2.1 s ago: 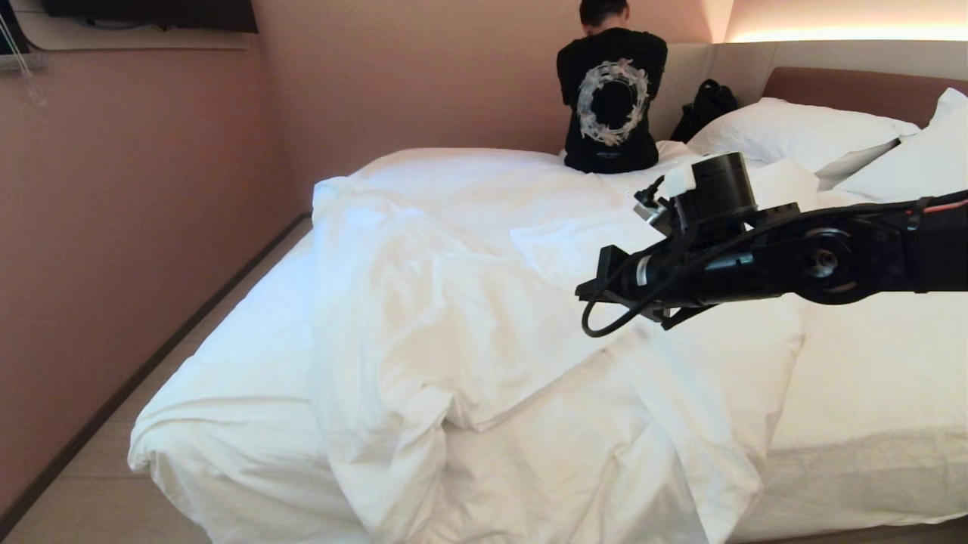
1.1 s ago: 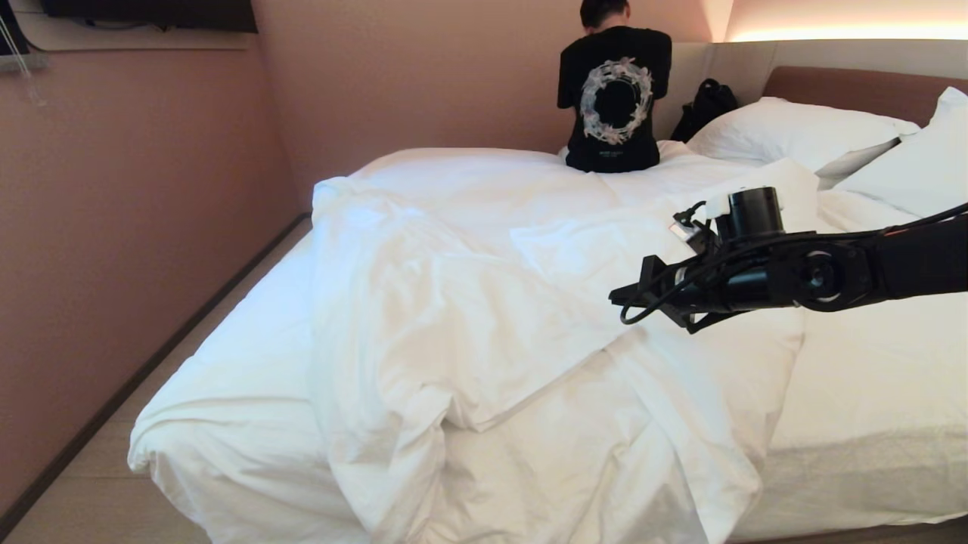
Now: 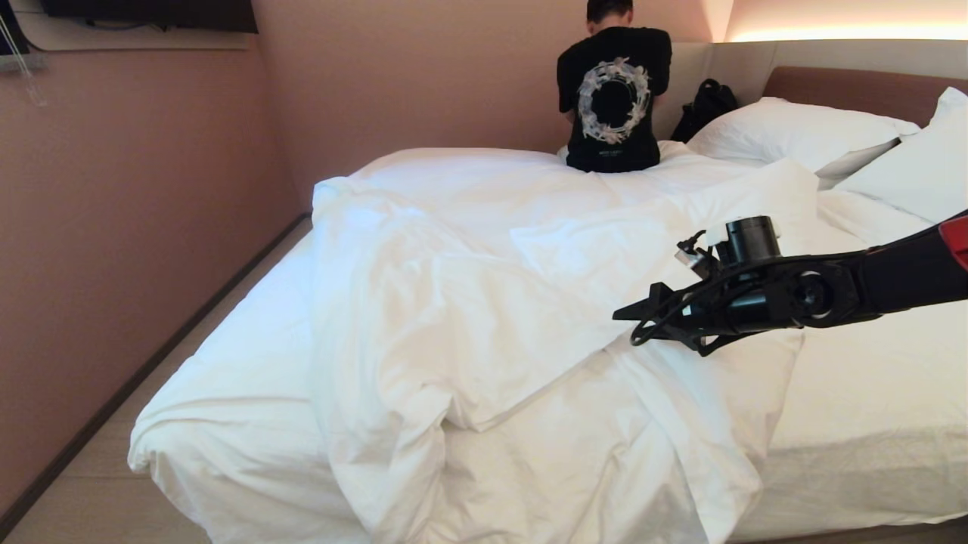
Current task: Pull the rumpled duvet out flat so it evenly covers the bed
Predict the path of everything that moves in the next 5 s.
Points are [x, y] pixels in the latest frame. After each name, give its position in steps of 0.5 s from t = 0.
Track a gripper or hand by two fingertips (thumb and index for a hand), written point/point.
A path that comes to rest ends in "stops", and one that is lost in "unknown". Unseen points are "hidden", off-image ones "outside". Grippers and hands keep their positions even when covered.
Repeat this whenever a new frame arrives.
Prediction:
right gripper: [613, 316]/[634, 337] [596, 315]/[621, 340] [580, 314]/[608, 343] [563, 313]/[596, 345] [551, 311]/[590, 345] [549, 308]/[582, 339] [552, 313]/[568, 327] [558, 312]/[564, 318] [521, 296]/[525, 302] [470, 303]/[473, 309] [410, 325]/[413, 331]

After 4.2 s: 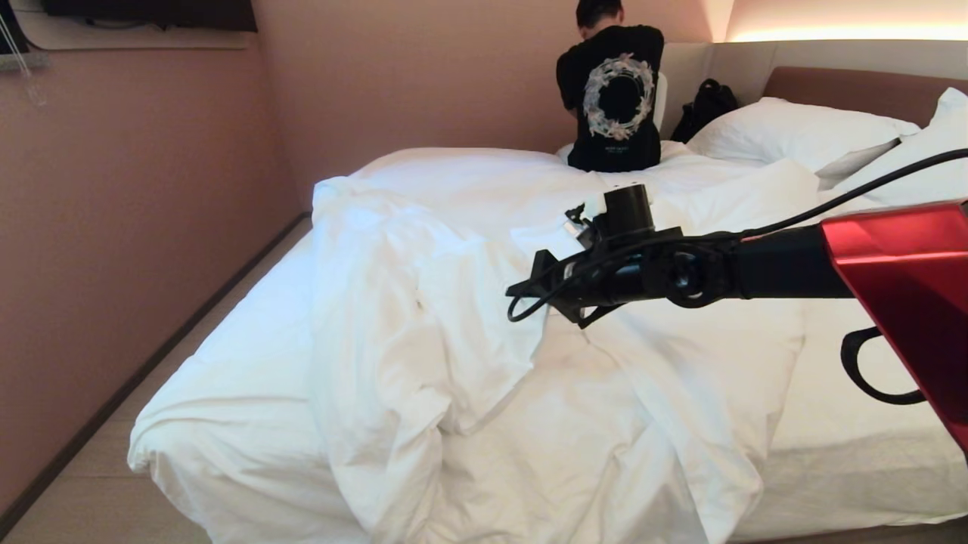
right gripper: [505, 290]/[508, 296] [446, 312]/[449, 318] [392, 343]/[395, 349] [368, 387]/[370, 395] [390, 393]/[398, 402] [462, 363]/[488, 381] [535, 334]/[578, 359] [595, 299]/[652, 330] [668, 286]/[749, 330] [761, 295]/[876, 360] [817, 301]/[953, 378]

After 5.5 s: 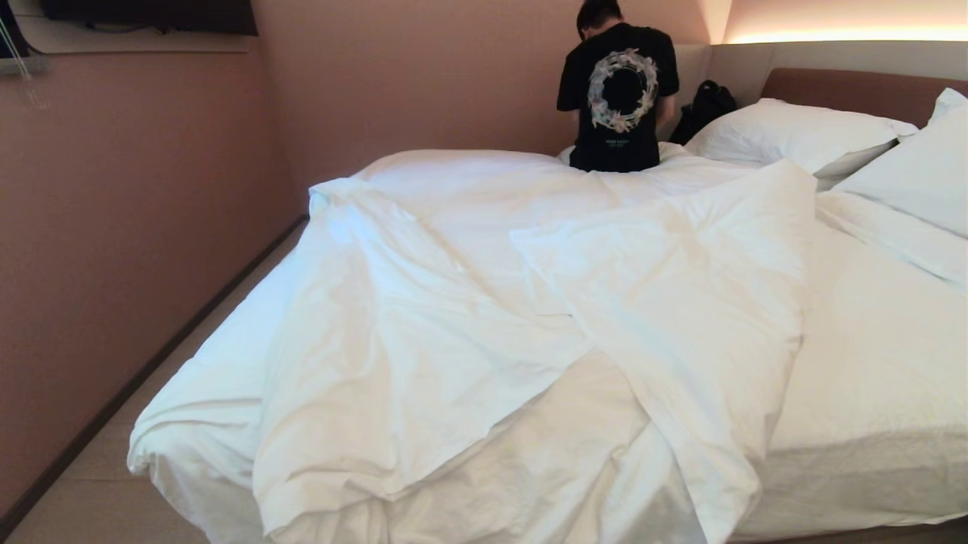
hand on the right: outside outside outside [538, 131]/[538, 139] [466, 121]/[469, 127] [423, 118]/[429, 122] [322, 125]/[328, 130] [105, 175]/[111, 189] [2, 227]/[6, 237] outside outside
hand on the left: outside outside outside outside outside outside [207, 139]/[200, 145] [63, 203]/[51, 215] outside outside outside

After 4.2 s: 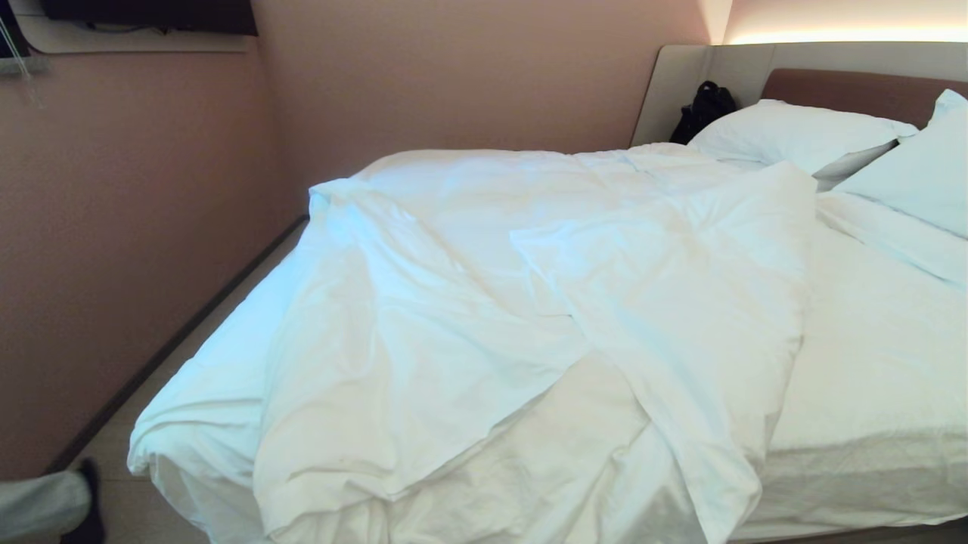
left gripper: outside outside outside outside outside outside [219, 332]/[222, 339] [332, 295]/[335, 300] [427, 302]/[430, 307] [491, 335]/[495, 341] [534, 358]/[538, 364]

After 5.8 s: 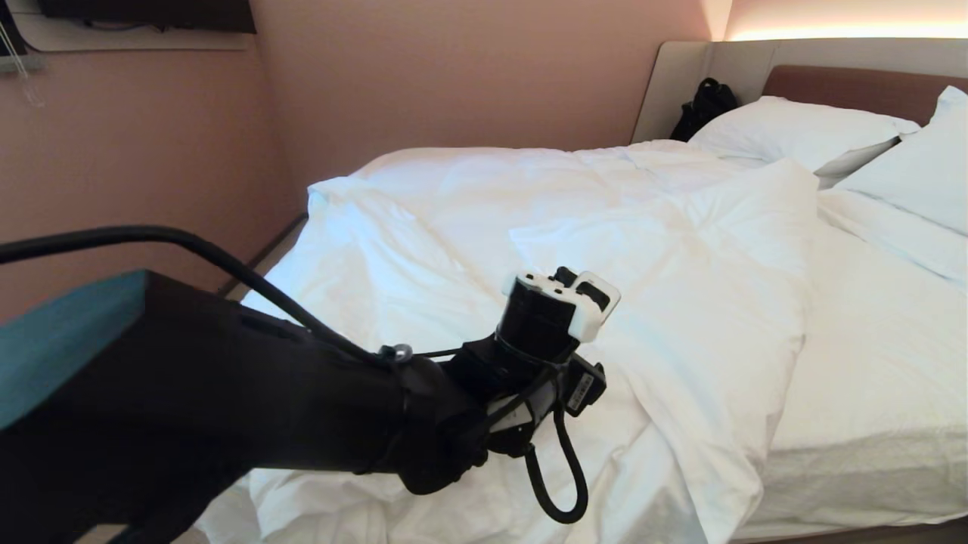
white duvet: [511, 340] [511, 340] [511, 340] [511, 340] [511, 340] [511, 340] [506, 341] [499, 342] [468, 347] [437, 352] [418, 357]
left gripper: [572, 370]/[579, 376] [534, 340]/[586, 375] [507, 321]/[575, 376] [486, 318]/[558, 376] [479, 323]/[542, 371] [498, 343]/[513, 356] [433, 314]/[443, 323] [368, 284]/[375, 290] outside outside outside

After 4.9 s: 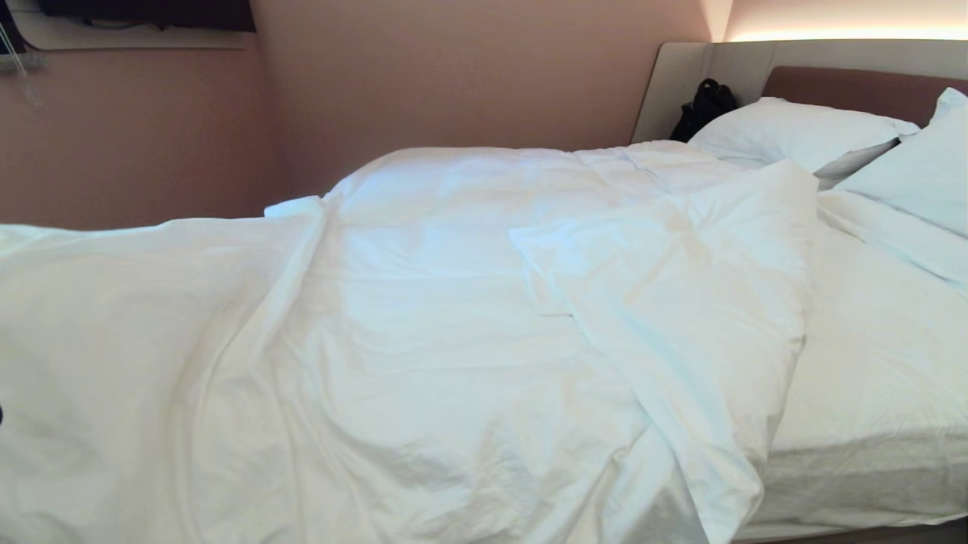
white duvet: [414, 355] [422, 358] [430, 361] [431, 363] [431, 363] [432, 363] [435, 363] [446, 364] [460, 362] [475, 358] [478, 357]

